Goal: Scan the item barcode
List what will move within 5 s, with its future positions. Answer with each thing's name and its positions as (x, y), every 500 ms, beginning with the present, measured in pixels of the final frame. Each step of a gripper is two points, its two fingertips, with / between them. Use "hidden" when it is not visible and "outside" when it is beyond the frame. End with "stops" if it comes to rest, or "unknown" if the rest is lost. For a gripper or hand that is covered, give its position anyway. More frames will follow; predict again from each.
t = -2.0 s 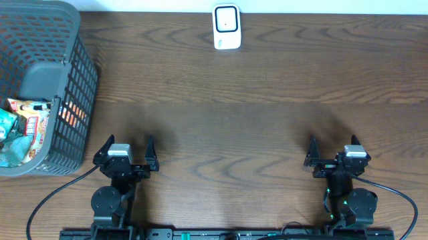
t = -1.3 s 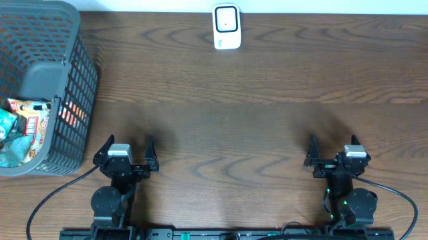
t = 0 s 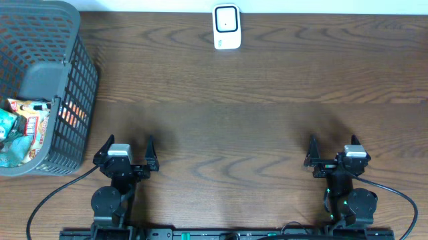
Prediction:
robot's left gripper: (115, 136)/(150, 137) (120, 136)/(154, 137) (140, 126)/(171, 143) (131, 103)/(169, 123) (138, 88)/(173, 103) (75, 49)/(120, 53) outside/(25, 55) outside/(14, 84) (1, 122)/(40, 111) (21, 130)/(58, 125) (22, 126)/(58, 127)

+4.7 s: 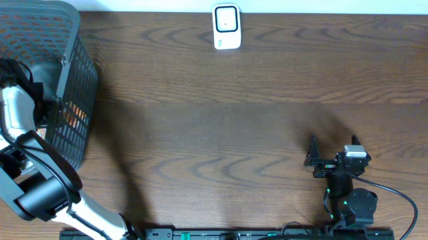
white and yellow snack bag: (31, 130) (31, 130) (31, 130) (32, 112) (34, 82) (37, 52) (132, 59) (205, 84) (223, 95) (226, 91) (226, 91)
robot's left gripper: (19, 126)/(56, 124) (27, 125)/(61, 126) (40, 125)/(54, 125) (46, 108)/(48, 108) (4, 49)/(8, 48) (4, 35)/(7, 33) (148, 54)/(150, 54) (217, 73)/(219, 73) (222, 80)/(234, 78) (207, 50)/(236, 48) (108, 42)/(150, 43)

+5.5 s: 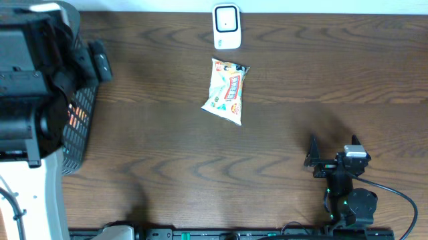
robot's left gripper: (45, 60)/(95, 51) (22, 58)/(78, 45) outside/(37, 37) outside outside/(13, 75) outside/(20, 96) (11, 133)/(43, 110) (5, 135)/(38, 113) (12, 140)/(44, 118) (17, 141)/(48, 120) (29, 147)/(56, 129)

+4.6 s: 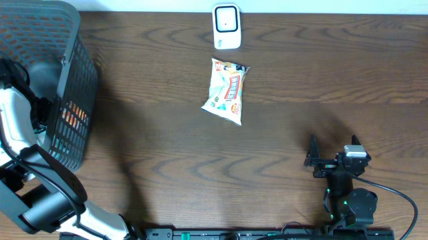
crinkled teal packet: (40, 135) hidden hidden hidden hidden (30, 37) (133, 38) (188, 70) (196, 79) (197, 81) (197, 83)
robot's left gripper: (18, 142)/(49, 121) (33, 148)/(58, 132) (40, 147)/(55, 137) (47, 144)/(51, 141) (21, 121)/(23, 119) outside (145, 33)/(149, 32) (195, 70)/(198, 69) (189, 79)/(204, 76) (135, 35)/(153, 30) outside

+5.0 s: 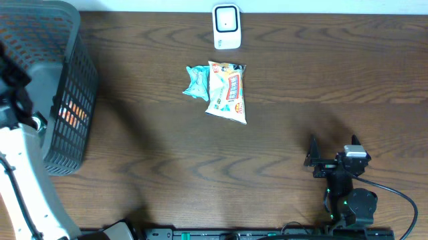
small orange pack: (72, 115) (72, 115) (72, 115) (72, 115) (72, 116) (60, 76) (64, 31) (155, 77) (192, 102) stops
robot's left gripper: outside outside/(12, 87) (33, 107)/(50, 98) (60, 113)/(73, 102) (69, 116)/(73, 112) (20, 72)/(23, 68) (89, 8)/(94, 5) (185, 65)/(189, 65) (171, 78)/(200, 77) (151, 85)/(185, 84) (141, 96)/(177, 95)

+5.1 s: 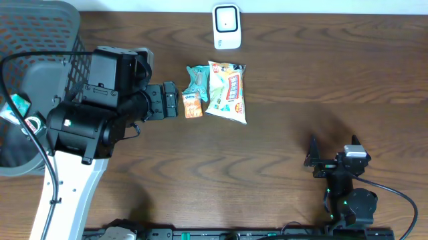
dark green pack with round white logo: (33, 126) (33, 126) (33, 126) hidden (33, 126) (33, 126) hidden hidden hidden hidden (62, 27)
robot's left gripper: (139, 96)/(175, 94) (129, 92)/(167, 90) (108, 57)/(147, 52) outside/(34, 26) outside/(8, 66) outside/(16, 89) (9, 122)/(23, 96) (12, 121)/(26, 96) (19, 113)/(24, 105) (4, 91)/(9, 83) (58, 30)/(65, 22)

